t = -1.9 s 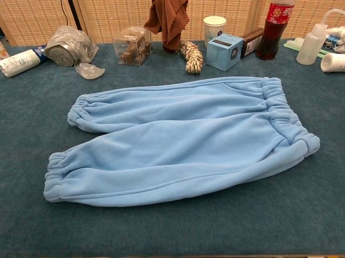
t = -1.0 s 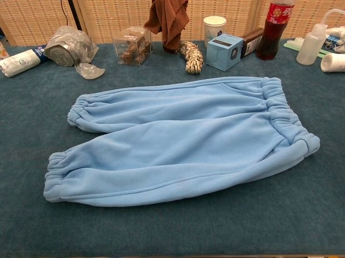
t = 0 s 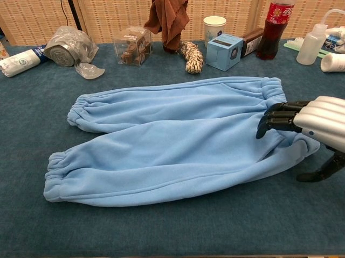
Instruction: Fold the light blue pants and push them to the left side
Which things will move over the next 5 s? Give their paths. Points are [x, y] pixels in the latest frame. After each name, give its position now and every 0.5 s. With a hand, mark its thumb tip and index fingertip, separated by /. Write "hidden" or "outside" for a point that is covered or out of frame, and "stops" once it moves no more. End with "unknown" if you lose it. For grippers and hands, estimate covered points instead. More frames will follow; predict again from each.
light blue pants: [182, 140] [182, 139] [181, 138] [181, 137] [181, 135] [183, 133] [182, 127] [184, 120] [189, 113] [192, 106] [189, 101]
left robot hand: outside outside outside [14, 186]/[64, 116] [44, 207]/[98, 144] [63, 205]/[84, 178] [71, 173]/[67, 162] [72, 146]/[66, 134] [72, 119]/[66, 107] [76, 104]/[71, 93] [79, 99]/[77, 88]
right robot hand: [297, 178]/[258, 138] [286, 162]/[281, 151] [283, 154]/[280, 144] [281, 148]/[279, 138] [282, 143]/[281, 133] [286, 139]/[286, 129] [284, 142]/[285, 132] [281, 133]/[282, 123] [271, 104]/[273, 93] [264, 85]/[265, 75] [257, 79]/[258, 68]

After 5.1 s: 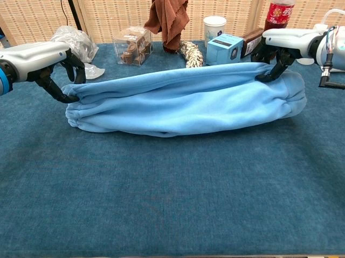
left robot hand: [79, 99]/[79, 87] [74, 97]/[88, 64] [74, 99]/[99, 58] [82, 106]/[109, 70] [86, 106]/[103, 88] [82, 105]/[89, 91] [80, 111]/[87, 99] [64, 124]/[93, 88] [13, 99]/[45, 47] outside outside
right robot hand: [256, 78]/[257, 67] [264, 80]/[249, 50] [272, 80]/[247, 33] [291, 73]/[265, 14] [303, 67]/[279, 3] [303, 68]/[279, 4] [304, 70]/[280, 7] [307, 72]/[282, 8] [322, 83]/[289, 18] [325, 119]/[276, 63] [300, 130]/[249, 84]

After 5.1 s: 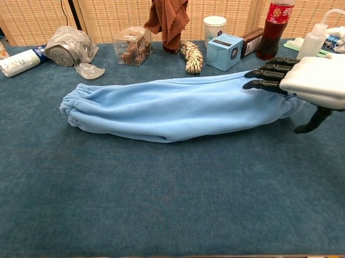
light blue pants: [184, 106] [185, 107] [185, 109] [178, 108] [162, 105] [141, 103] [129, 102] [125, 97] [123, 95] stops
right robot hand: [294, 131]/[243, 87] [293, 127]/[245, 90] [284, 119]/[251, 94] [265, 104]/[244, 86] [223, 86]/[201, 64] [155, 82]/[135, 61] [114, 89]/[93, 66] [110, 73]/[86, 27] [192, 60]/[171, 0] [322, 60]/[307, 0] outside

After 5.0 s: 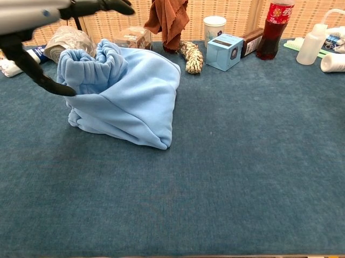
light blue pants: [123, 95] [123, 95] [118, 100] [117, 101] [122, 102] [123, 102] [124, 103] [120, 99] [93, 82] [44, 71] [8, 84]
left robot hand: [75, 94]/[134, 12] [98, 131]/[156, 76] [75, 132]/[122, 83] [78, 136]/[120, 86] [91, 130]/[130, 82] [95, 129]/[132, 85] [94, 125]/[130, 91] [89, 116]/[121, 85] [59, 96]/[92, 64] [33, 83]/[65, 49] outside

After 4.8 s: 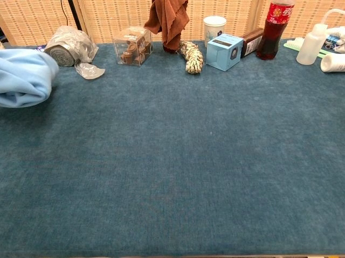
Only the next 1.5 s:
light blue pants: [10, 76] [6, 95] [5, 100] [5, 101]

